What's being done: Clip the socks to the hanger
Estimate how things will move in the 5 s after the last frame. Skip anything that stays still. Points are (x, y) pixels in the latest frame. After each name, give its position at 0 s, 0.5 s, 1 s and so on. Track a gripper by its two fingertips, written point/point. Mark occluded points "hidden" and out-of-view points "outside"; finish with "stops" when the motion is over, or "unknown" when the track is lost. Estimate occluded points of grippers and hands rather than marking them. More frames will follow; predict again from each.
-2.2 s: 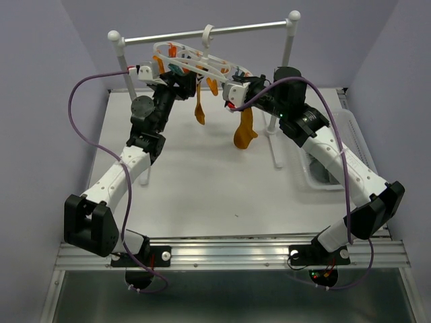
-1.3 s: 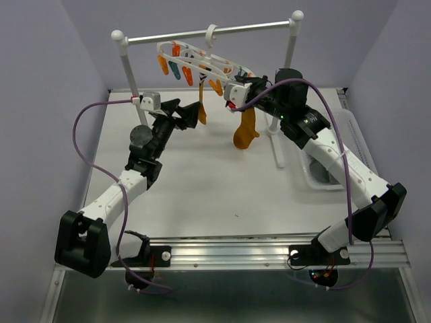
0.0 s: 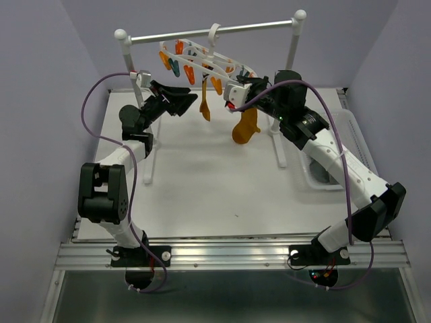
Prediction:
robot's left gripper: (190, 88)/(197, 94) (190, 88)/(194, 91) (191, 84)/(197, 90) (192, 78)/(200, 85) (186, 68)/(198, 77) (184, 67)/(197, 76) (183, 77)/(196, 85) (181, 75)/(195, 83) (183, 70)/(197, 78) (184, 67)/(198, 74) (185, 67)/(201, 72)

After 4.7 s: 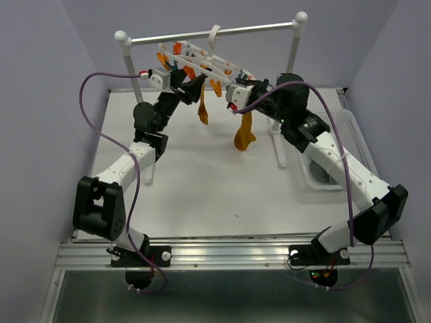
white clip hanger: (206, 64) (206, 64) (206, 64) (206, 64) (206, 64) (206, 64) (206, 64) (206, 64) (202, 65) (198, 67) (195, 68)
white drying rack: (211, 90) (211, 90) (211, 90) (211, 90) (211, 90) (211, 90) (211, 90) (210, 90) (206, 90) (202, 91) (198, 91)
robot's left gripper: (188, 67)/(203, 73) (184, 65)/(199, 70) (182, 60)/(198, 65) (183, 61)/(195, 64) (187, 61)/(196, 64) (190, 61)/(197, 63) (192, 63)/(199, 64) (191, 65)/(197, 65) (179, 66)/(185, 64) (176, 67)/(182, 66) (176, 71)/(182, 69)
robot's right gripper: (236, 81)/(237, 78) (235, 81)/(237, 78) (235, 81)/(237, 78) (235, 81)/(236, 78) (235, 81)/(236, 78) (235, 81)/(236, 78) (236, 81)/(237, 78) (236, 81)/(237, 78) (234, 101)/(244, 73) (253, 104)/(272, 77) (275, 131)/(301, 124)

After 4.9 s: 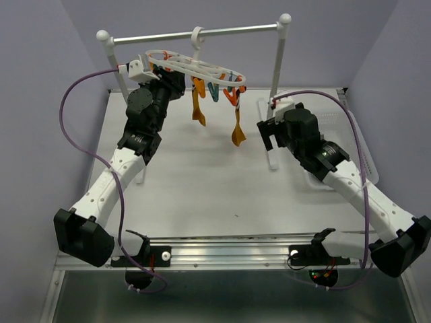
grey sock: hidden hidden (322, 155) (322, 155) (322, 155) (322, 155) (325, 128) (305, 111) (252, 132) (206, 142) (195, 124)
robot's left gripper: (176, 71)/(181, 69) (173, 73)/(179, 70) (174, 73)/(179, 71) (174, 73)/(179, 71) (175, 73)/(181, 71) (176, 73)/(181, 71) (176, 73)/(182, 71) (177, 74)/(182, 72) (178, 76)/(184, 74) (180, 77)/(185, 75) (182, 78)/(187, 76)
robot's right gripper: (267, 132)/(292, 121) (315, 137)/(338, 147) (312, 133)/(332, 141) (312, 136)/(329, 135) (315, 139)/(324, 139) (317, 140)/(319, 140) (326, 121)/(326, 121) (321, 88)/(321, 88) (240, 122)/(240, 122) (199, 131)/(199, 131) (196, 108)/(196, 108)

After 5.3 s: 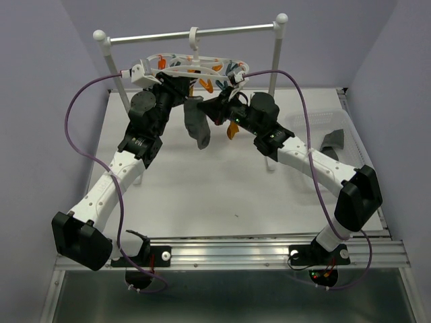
grey sock: (197, 122) (197, 121) (197, 122) (198, 121) (198, 119) (197, 116) (196, 113) (197, 111) (194, 112) (188, 109) (192, 107)
orange sock: (193, 104) (193, 104) (192, 104) (192, 104) (191, 103) hidden hidden hidden hidden (179, 106) hidden
orange sock: (234, 116) (236, 114) (234, 115) (234, 116) (234, 115) (234, 114) (235, 114) (237, 115) (234, 112) (228, 107) (230, 102)
robot's left gripper: (182, 78)/(187, 76) (182, 78)/(187, 76) (180, 78)/(186, 76) (180, 78)/(186, 76) (180, 78)/(185, 76) (181, 76)/(187, 74) (182, 76)/(187, 75) (182, 75)/(188, 74) (178, 77)/(194, 73) (176, 82)/(196, 76) (168, 86)/(188, 80)
robot's right gripper: (198, 103)/(198, 103) (197, 102)/(197, 102) (196, 107)/(196, 107) (198, 104)/(198, 104) (198, 99)/(198, 99) (196, 97)/(196, 97) (194, 94)/(194, 94) (192, 88)/(192, 88) (192, 90)/(192, 90) (193, 105)/(210, 95) (215, 114)/(236, 105)

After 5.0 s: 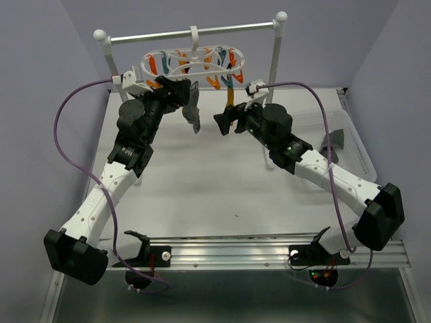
grey sock: (192, 107) (187, 109) (190, 108) (189, 108) (189, 108) (189, 108) (189, 108) (186, 108) (185, 107) stops
robot's left gripper: (168, 86)/(188, 80) (163, 99)/(183, 92) (149, 109)/(172, 108) (204, 116)/(221, 124) (212, 105)/(232, 112) (199, 99)/(221, 102) (190, 97)/(212, 97) (175, 94)/(198, 92) (171, 93)/(193, 90) (168, 91)/(191, 87) (170, 91)/(193, 90)
robot's right gripper: (215, 114)/(236, 105) (231, 116)/(254, 106) (251, 96)/(272, 72) (247, 66)/(267, 43) (248, 74)/(267, 51) (243, 80)/(258, 53) (240, 82)/(258, 56) (240, 82)/(254, 55) (233, 77)/(240, 57) (230, 73)/(231, 66) (222, 80)/(222, 77)

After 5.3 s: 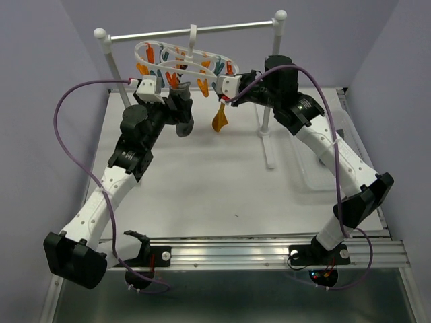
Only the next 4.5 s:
robot's left gripper: (167, 97)/(191, 99) (188, 104)/(210, 114) (199, 100)/(219, 109) (199, 88)/(217, 95) (203, 83)/(217, 88) (201, 79)/(214, 82) (200, 77)/(213, 80) (202, 77)/(213, 79) (205, 77)/(212, 78) (206, 77)/(212, 78)

